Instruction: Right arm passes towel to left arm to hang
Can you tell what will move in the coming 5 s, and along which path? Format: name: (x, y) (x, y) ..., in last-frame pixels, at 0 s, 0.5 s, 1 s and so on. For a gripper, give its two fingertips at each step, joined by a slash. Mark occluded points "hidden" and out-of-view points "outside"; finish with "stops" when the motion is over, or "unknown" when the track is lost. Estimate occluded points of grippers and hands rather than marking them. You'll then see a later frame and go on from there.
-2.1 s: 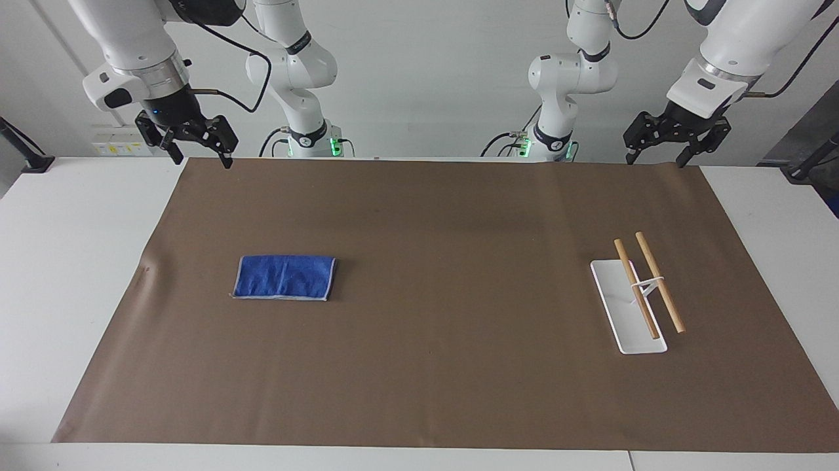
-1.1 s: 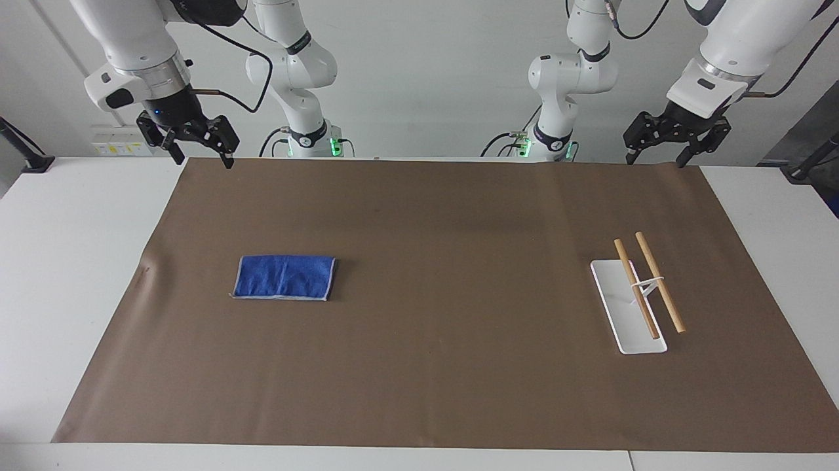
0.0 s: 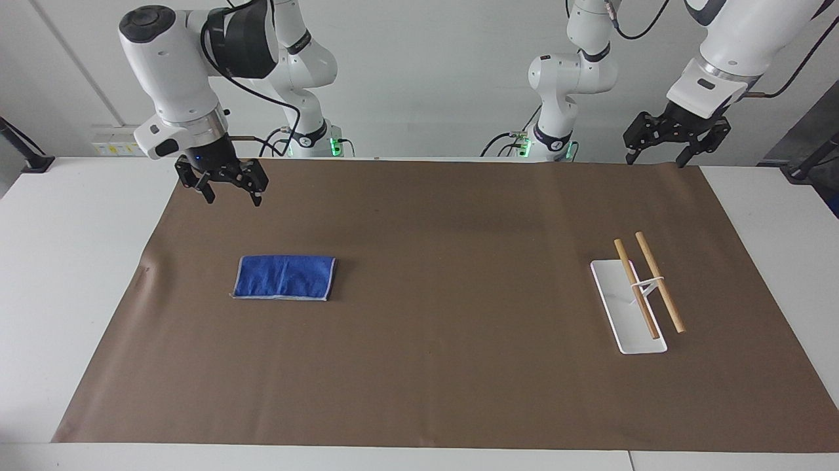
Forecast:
blue towel: (285, 277) (285, 277) (285, 277) (285, 277) (293, 280) (308, 283) (344, 270) (403, 245) (448, 224) (471, 213) (471, 213)
robot's left gripper: (632, 162)/(679, 164) (632, 162)/(679, 164) (632, 162)/(679, 164) (632, 162)/(679, 164) (632, 162)/(679, 164) (632, 162)/(679, 164) (632, 162)/(679, 164) (616, 176)/(660, 177) (556, 198)/(580, 194) (509, 211)/(517, 203) (492, 215)/(485, 208)
robot's right gripper: (214, 201)/(257, 204) (244, 246)/(284, 248) (257, 273)/(293, 274) (266, 284)/(300, 284) (274, 285)/(295, 284) (306, 284)/(309, 284) (338, 266)/(341, 265) (395, 244)/(397, 244) (442, 221)/(443, 220) (463, 212)/(464, 211) (462, 213)/(463, 212)

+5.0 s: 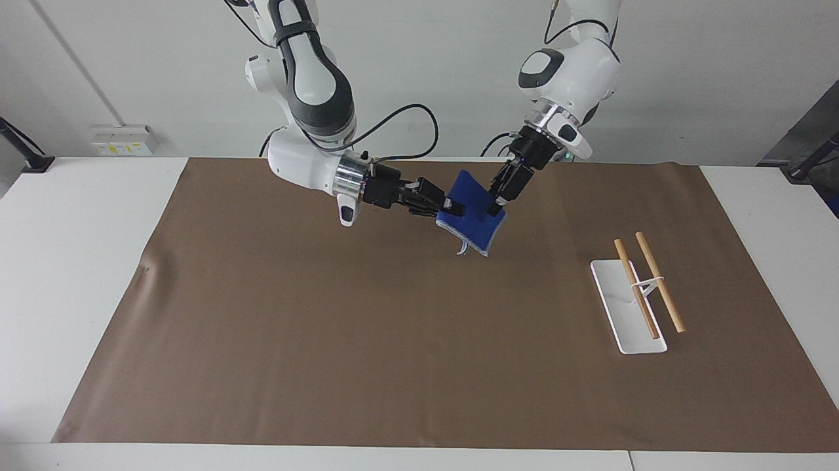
blue towel: (471, 213) (471, 213) (470, 214) (478, 222) (506, 242) (562, 269) (622, 285) (658, 287) (671, 286) (662, 291) (660, 292)
robot's left gripper: (492, 215)/(486, 207) (486, 228)/(477, 224) (493, 232)/(491, 231) (500, 233)/(499, 233) (520, 244)/(519, 244) (590, 276)/(589, 276) (664, 290)/(662, 290) (717, 288)/(715, 288) (734, 286)/(731, 286) (754, 283)/(715, 282) (771, 277)/(719, 275)
robot's right gripper: (462, 213)/(463, 212) (462, 213)/(463, 212) (462, 213)/(463, 212) (454, 222)/(458, 218) (401, 245)/(427, 228) (328, 263)/(367, 251) (262, 241)/(308, 237) (196, 188)/(243, 190) (186, 163)/(232, 167) stops

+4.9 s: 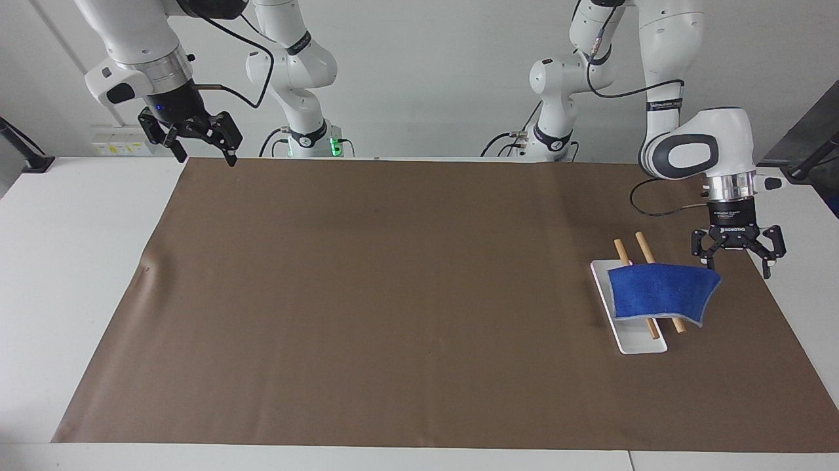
blue towel: (662, 292) (650, 294) stops
robot's left gripper: (770, 277)/(718, 275) (784, 272)/(734, 270) (758, 283)/(720, 276) (728, 289)/(712, 284) (714, 262)/(716, 266) (733, 250)/(753, 259) (727, 244)/(760, 255) (698, 228)/(746, 235) (661, 199)/(711, 205) (642, 175)/(689, 182) (629, 170)/(678, 176)

